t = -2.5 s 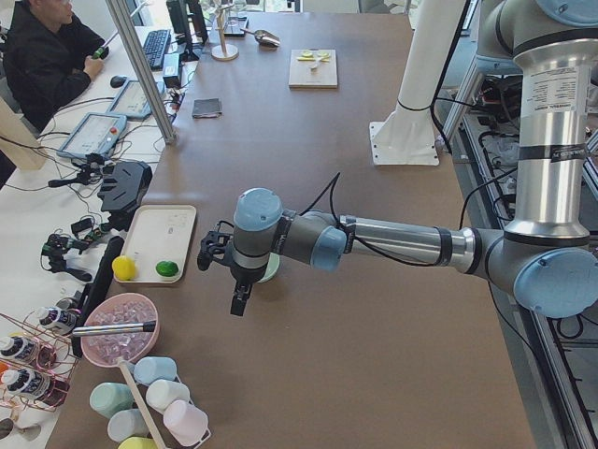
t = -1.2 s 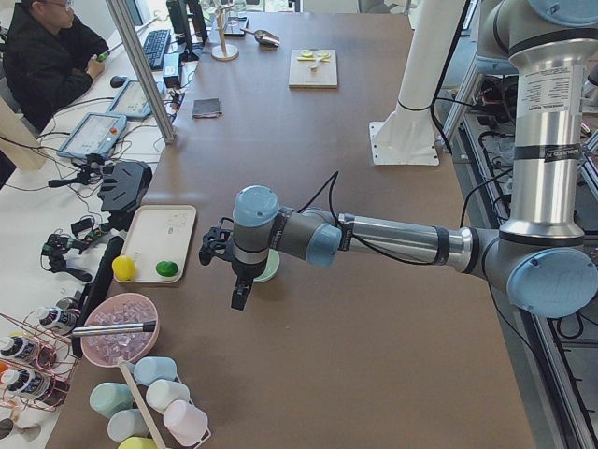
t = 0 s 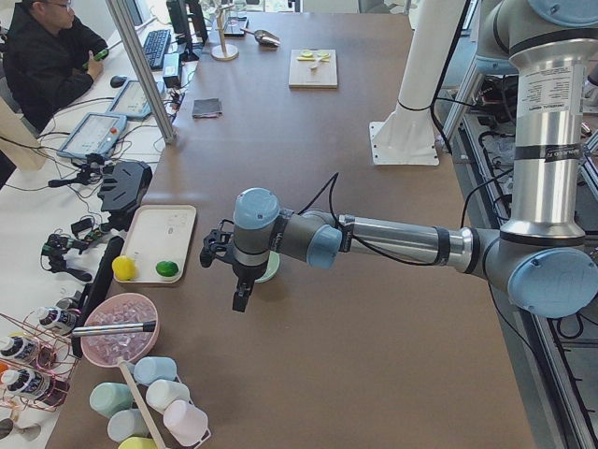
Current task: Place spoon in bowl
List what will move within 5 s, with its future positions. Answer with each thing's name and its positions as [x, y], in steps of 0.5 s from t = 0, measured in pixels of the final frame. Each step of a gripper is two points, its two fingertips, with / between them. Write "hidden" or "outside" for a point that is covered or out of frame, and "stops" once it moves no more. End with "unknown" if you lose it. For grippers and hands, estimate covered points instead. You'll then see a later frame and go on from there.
light green bowl: [260, 265] [260, 265] [260, 265] [260, 265] [260, 265] [260, 265] [260, 265] hidden hidden hidden [248, 147]
robot's left gripper: [241, 309]/[251, 278] [243, 312]/[253, 282] [241, 309]/[252, 279] [231, 287]/[245, 259] [231, 284]/[243, 257] [232, 294]/[243, 268] [241, 292]/[252, 268] [250, 290]/[258, 273] [260, 270]/[260, 268] [243, 214]/[243, 213] [250, 162]/[250, 161]

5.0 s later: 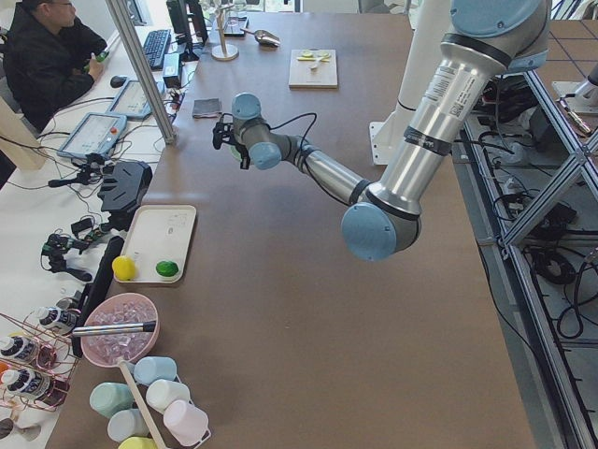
light green bowl: [246, 148] [268, 142] [288, 137] stops
robot's left gripper: [248, 165]/[248, 164] [279, 154]/[279, 153] [286, 151]/[287, 150] [284, 151]/[285, 142] [272, 143]/[274, 125] [266, 142]/[268, 122] stops
robot's right gripper: [286, 6]/[288, 3] [285, 7]/[286, 3] [285, 7]/[286, 3] [284, 7]/[285, 3] [288, 20]/[287, 14] [304, 44]/[297, 37] [315, 55]/[305, 49] [320, 61]/[309, 56] [322, 65]/[311, 60] [320, 67]/[313, 63] [318, 66]/[315, 65]

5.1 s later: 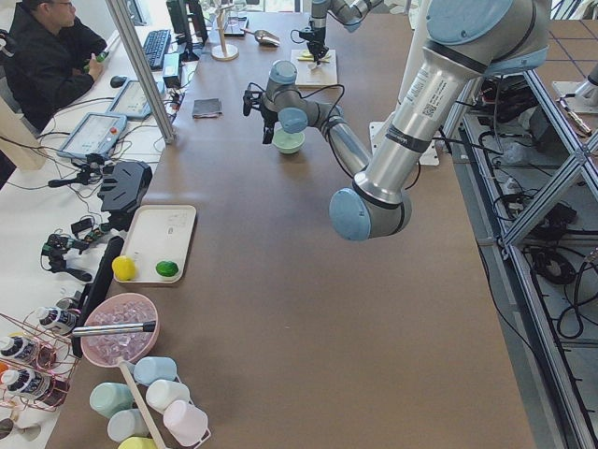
white spoon: [316, 64] [303, 65] [291, 67] [287, 79] [292, 98] [289, 111] [285, 123] [286, 132] [293, 137] stops
robot's left gripper: [264, 144]/[266, 124] [264, 145]/[266, 125] [261, 155]/[266, 136] [244, 175]/[253, 155] [226, 193]/[238, 171] [222, 199]/[233, 177] [217, 206]/[227, 183] [214, 208]/[224, 185] [211, 208]/[221, 185] stops
robot's right gripper: [318, 66]/[315, 65] [314, 65]/[312, 64] [295, 69]/[293, 68] [285, 82]/[284, 80] [294, 102]/[293, 100] [289, 118]/[288, 116] [284, 129]/[283, 126] [285, 134]/[284, 131] [290, 136]/[289, 133] [293, 137]/[291, 132] [281, 112]/[279, 100]

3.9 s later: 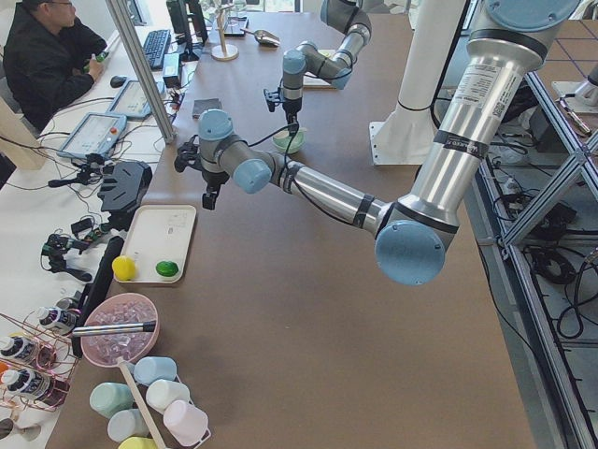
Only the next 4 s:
robot's left gripper: [212, 208]/[222, 185] [210, 208]/[221, 185] [210, 206]/[221, 183] [209, 201]/[220, 178] [201, 206]/[213, 184] [207, 227]/[219, 205] [210, 276]/[224, 249] [233, 301]/[242, 269] [234, 302]/[242, 270]
robot's right gripper: [289, 136]/[288, 133] [292, 137]/[291, 133] [288, 127]/[285, 116] [261, 69]/[262, 59] [256, 38]/[259, 28] [273, 24]/[274, 16] [297, 13]/[299, 6] [305, 12]/[308, 5] [305, 11]/[306, 4]

